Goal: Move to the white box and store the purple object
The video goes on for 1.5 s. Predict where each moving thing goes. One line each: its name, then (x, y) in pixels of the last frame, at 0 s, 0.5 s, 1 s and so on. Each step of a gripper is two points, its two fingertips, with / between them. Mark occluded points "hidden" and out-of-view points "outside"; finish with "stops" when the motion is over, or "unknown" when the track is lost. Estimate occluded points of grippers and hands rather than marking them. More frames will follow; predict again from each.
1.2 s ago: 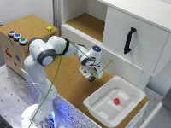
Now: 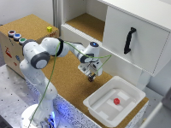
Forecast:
gripper: (95, 75)/(89, 70) (96, 78)/(90, 72) (95, 77)/(90, 73) (94, 76)/(92, 73)

